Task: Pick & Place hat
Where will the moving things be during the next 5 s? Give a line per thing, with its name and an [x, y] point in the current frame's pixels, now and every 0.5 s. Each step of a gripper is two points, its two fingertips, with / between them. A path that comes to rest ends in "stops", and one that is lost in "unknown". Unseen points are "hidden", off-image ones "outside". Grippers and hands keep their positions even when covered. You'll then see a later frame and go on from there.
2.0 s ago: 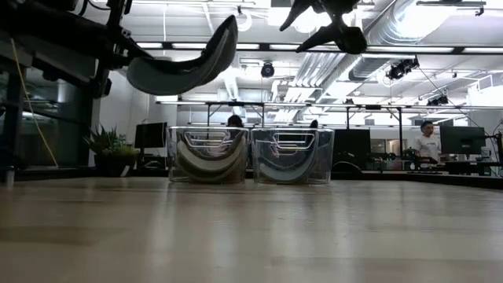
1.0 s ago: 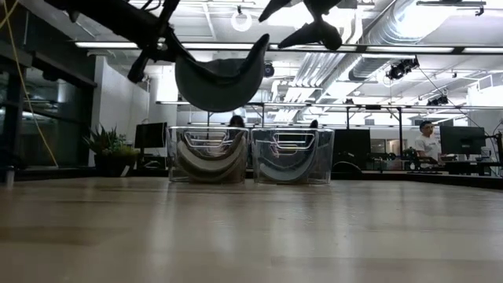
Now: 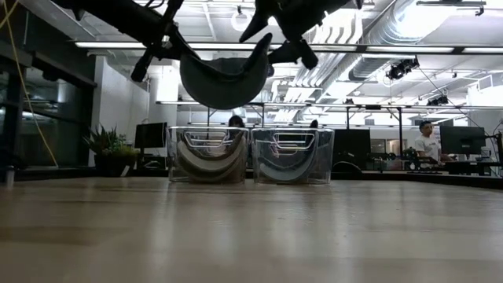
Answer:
gray baseball cap: [226, 76] [226, 76] [226, 76] [226, 79] [226, 80] [236, 74] [251, 64] [271, 80] [280, 115] [289, 147] [289, 151]
robot's left gripper: [200, 50]/[200, 50] [200, 49]/[200, 49] [201, 49]/[201, 49] [200, 50]/[201, 48] [195, 58]/[206, 38] [175, 58]/[191, 37] [159, 60]/[176, 40] [159, 60]/[176, 40] [159, 61]/[176, 41] [156, 66]/[174, 45] [157, 66]/[174, 45]
robot's right gripper: [241, 41]/[259, 62] [237, 51]/[254, 71] [241, 57]/[248, 66] [244, 62]/[245, 62] [244, 62]/[245, 63] [245, 62]/[245, 62] [261, 42]/[261, 42] [289, 67]/[289, 67] [291, 102]/[291, 102] [307, 123]/[307, 123] [308, 131]/[308, 132]

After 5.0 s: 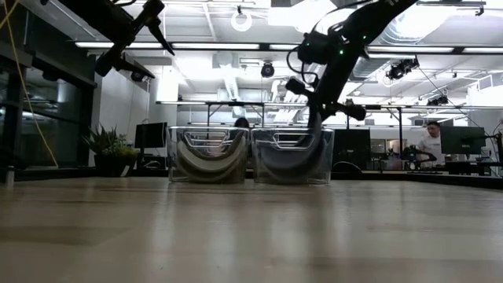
robot's left gripper: [157, 66]/[174, 45] [156, 66]/[174, 46] [154, 68]/[173, 49] [154, 69]/[172, 50] [153, 70]/[172, 50] [153, 70]/[171, 50] [153, 70]/[171, 50] [153, 70]/[171, 50] [153, 70]/[171, 50] [152, 70]/[171, 51] [151, 74]/[170, 54]
robot's right gripper: [308, 131]/[308, 132] [307, 136]/[309, 137] [295, 130]/[309, 137] [288, 126]/[303, 135] [292, 123]/[306, 130] [304, 114]/[320, 121] [314, 104]/[325, 107] [317, 106]/[318, 106] [322, 130]/[322, 130] [312, 136]/[312, 136] [322, 118]/[322, 118]

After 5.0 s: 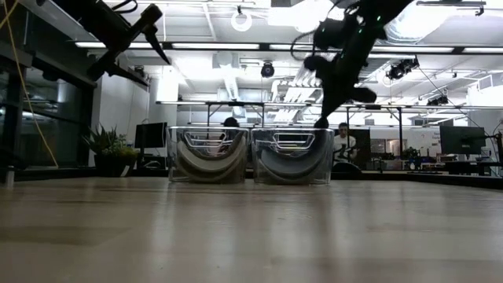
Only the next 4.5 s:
robot's left gripper: [151, 74]/[170, 54] [139, 82]/[157, 59] [155, 81]/[161, 47] [149, 95]/[154, 60] [149, 93]/[152, 58] [148, 95]/[153, 62] [153, 73]/[154, 40] [153, 75]/[152, 42] [152, 82]/[152, 50] [148, 95]/[151, 64]
robot's right gripper: [322, 118]/[322, 118] [343, 71]/[343, 71] [354, 76]/[354, 76] [355, 82]/[355, 82] [365, 76]/[365, 76] [376, 79]/[376, 79] [385, 72]/[385, 72] stops

